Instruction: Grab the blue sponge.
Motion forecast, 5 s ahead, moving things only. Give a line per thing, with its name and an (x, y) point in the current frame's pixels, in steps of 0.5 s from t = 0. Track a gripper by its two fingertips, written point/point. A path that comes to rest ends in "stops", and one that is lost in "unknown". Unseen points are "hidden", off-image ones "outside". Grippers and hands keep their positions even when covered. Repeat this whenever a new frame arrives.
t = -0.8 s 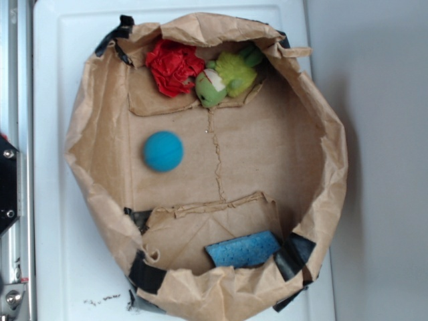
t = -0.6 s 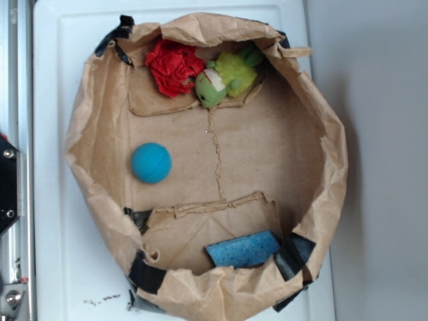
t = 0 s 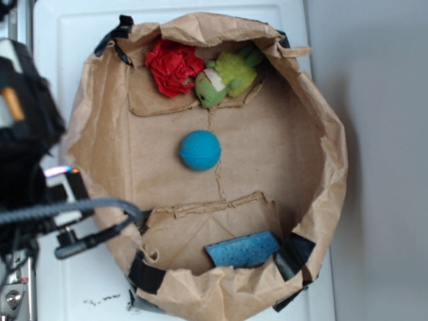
blue sponge: (243, 251) (243, 251) (243, 251) (243, 251) (243, 251) (243, 251) (243, 251) hidden hidden (244, 251) (241, 241)
blue ball: (200, 150) (163, 135) hidden hidden hidden hidden (141, 130) (142, 132) hidden hidden hidden
black robot gripper: (39, 90)/(70, 186) (68, 104)/(96, 205) (140, 107)/(172, 200) (163, 113)/(196, 190) (166, 123)/(199, 196) (175, 133)/(207, 205) (197, 159)/(223, 229) (230, 202)/(246, 266) (235, 219)/(247, 266) (239, 230)/(247, 265) (238, 223)/(246, 260)

